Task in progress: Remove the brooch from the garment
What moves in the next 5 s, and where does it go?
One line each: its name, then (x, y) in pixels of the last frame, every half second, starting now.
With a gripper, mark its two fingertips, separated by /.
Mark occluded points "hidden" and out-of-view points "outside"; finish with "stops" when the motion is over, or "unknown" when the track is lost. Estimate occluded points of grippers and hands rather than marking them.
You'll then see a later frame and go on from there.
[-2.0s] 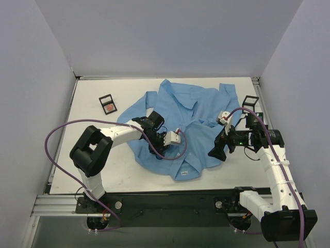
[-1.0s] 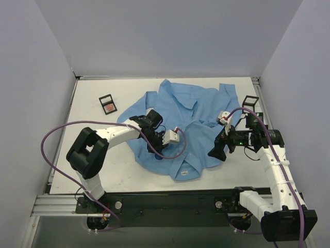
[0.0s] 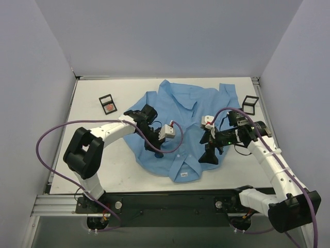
small round brooch: (159, 154) (164, 154) (168, 153) (171, 150) (170, 146) stops
robot's left gripper: (159, 153)/(159, 153) (164, 151)/(164, 151) (170, 149)/(170, 149) (171, 148)/(171, 148) (171, 142)/(170, 142) stops
robot's right gripper: (199, 161)/(200, 142) (193, 163)/(188, 143) (187, 158)/(180, 145) (183, 156)/(177, 144) (180, 151)/(179, 139) (181, 154)/(177, 142) (181, 153)/(175, 146) (176, 147)/(172, 142) (174, 148)/(170, 144) (173, 148)/(169, 145) (170, 148)/(169, 147)

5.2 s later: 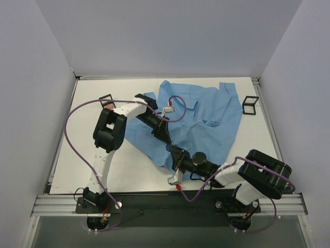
small round brooch: (170, 148) hidden hidden hidden (169, 138) (169, 138) (168, 136) (168, 137) (170, 137) stops
robot's left gripper: (171, 144)/(171, 144) (161, 129)/(160, 133) (156, 125)/(155, 130) (158, 130)/(155, 137) (165, 131)/(160, 140) (169, 130)/(166, 135) (167, 124)/(162, 131) (163, 122)/(166, 129) (170, 125)/(171, 132) (169, 126)/(169, 132) (171, 131)/(171, 134)
robot's right gripper: (170, 148)/(169, 147) (169, 144)/(168, 142) (168, 142)/(168, 140) (171, 146)/(170, 144) (169, 142)/(169, 140) (167, 139)/(167, 137) (168, 136)/(168, 135) (168, 138)/(168, 136) (170, 138)/(170, 137) stops

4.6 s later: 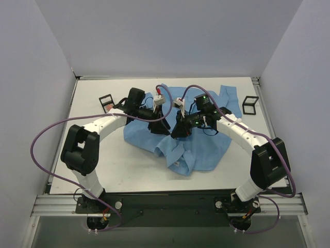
small round brooch: (171, 136) (172, 136) (173, 135) (173, 133) (173, 129) (171, 127) (170, 125) (168, 122) (168, 122) (168, 122) (167, 126)
robot's left gripper: (170, 128)/(170, 134) (171, 134)/(171, 134) (172, 135)/(172, 135) (171, 131)/(171, 131) (170, 127)/(170, 127) (169, 125)/(169, 125) (168, 123)/(168, 123) (165, 120)/(165, 120) (165, 120)/(165, 120) (165, 120)/(165, 120) (161, 115)/(161, 119)
robot's right gripper: (170, 137)/(170, 135) (171, 137)/(171, 135) (172, 137)/(173, 133) (178, 135)/(181, 127) (176, 131)/(177, 127) (173, 130)/(174, 126) (171, 129)/(171, 127) (169, 128)/(169, 126) (168, 124)/(168, 122) (168, 125)/(168, 123) (169, 129)/(169, 128)

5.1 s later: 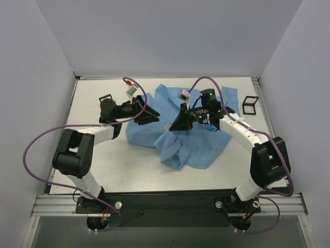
small round brooch: (167, 127) (166, 137) (167, 140) (167, 142) (168, 141) (168, 141) (169, 140) (171, 135) (171, 134) (171, 133) (169, 130)
robot's left gripper: (160, 114)/(160, 119) (163, 119)/(162, 124) (169, 125)/(169, 131) (169, 129)/(169, 134) (171, 134)/(170, 138) (171, 136)/(171, 137) (172, 134)/(171, 137) (171, 133)/(171, 136) (170, 133)/(170, 134) (170, 133)/(170, 133) (168, 129)/(168, 129)
robot's right gripper: (170, 129)/(170, 128) (169, 144)/(169, 143) (170, 143)/(170, 142) (171, 142)/(171, 141) (171, 142)/(171, 141) (172, 142)/(172, 141) (172, 141)/(172, 139) (173, 138)/(173, 137) (173, 136)/(173, 135) (173, 136)/(173, 134) (178, 131)/(178, 125)

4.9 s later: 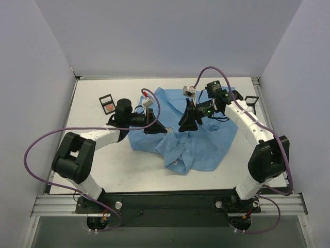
small round brooch: (169, 131) (171, 129) (170, 128) (170, 128) (170, 127) (169, 126) (169, 126) (169, 127) (170, 130) (169, 137) (169, 138)
robot's left gripper: (167, 130)/(167, 130) (169, 128)/(169, 128) (169, 128)/(169, 128) (169, 127)/(169, 127) (168, 127)/(168, 127) (168, 127)/(168, 127) (168, 126)/(168, 126) (167, 127)/(167, 127) (165, 124)/(165, 126) (166, 121)/(166, 128) (172, 126)/(172, 130)
robot's right gripper: (178, 131)/(178, 125) (176, 130)/(176, 125) (173, 125)/(173, 123) (173, 123)/(173, 121) (173, 126)/(173, 124) (172, 131)/(172, 129) (171, 123)/(171, 122) (171, 128)/(171, 127) (172, 131)/(172, 130) (172, 137)/(172, 136) (172, 137)/(172, 136)

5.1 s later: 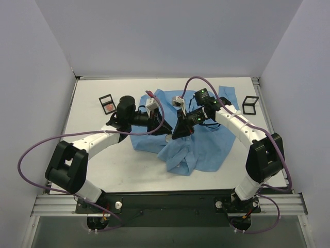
small round brooch: (169, 138) (169, 138) (170, 138) (170, 137) (171, 131) (168, 122) (170, 126) stops
robot's left gripper: (172, 128)/(172, 132) (172, 131)/(172, 134) (172, 134)/(172, 136) (173, 135)/(173, 135) (170, 128)/(170, 128) (166, 121)/(166, 121) (169, 123)/(169, 123) (170, 124)/(170, 124) (170, 125)/(170, 125) (171, 125)/(171, 125) (167, 118)/(168, 124)
robot's right gripper: (172, 137)/(172, 136) (173, 137)/(173, 136) (173, 137)/(173, 136) (174, 137)/(174, 136) (180, 129)/(184, 114) (181, 121)/(189, 106) (175, 127)/(177, 121) (173, 128)/(174, 123) (172, 126)/(173, 122) (171, 125)/(172, 124) (174, 122)/(174, 120)

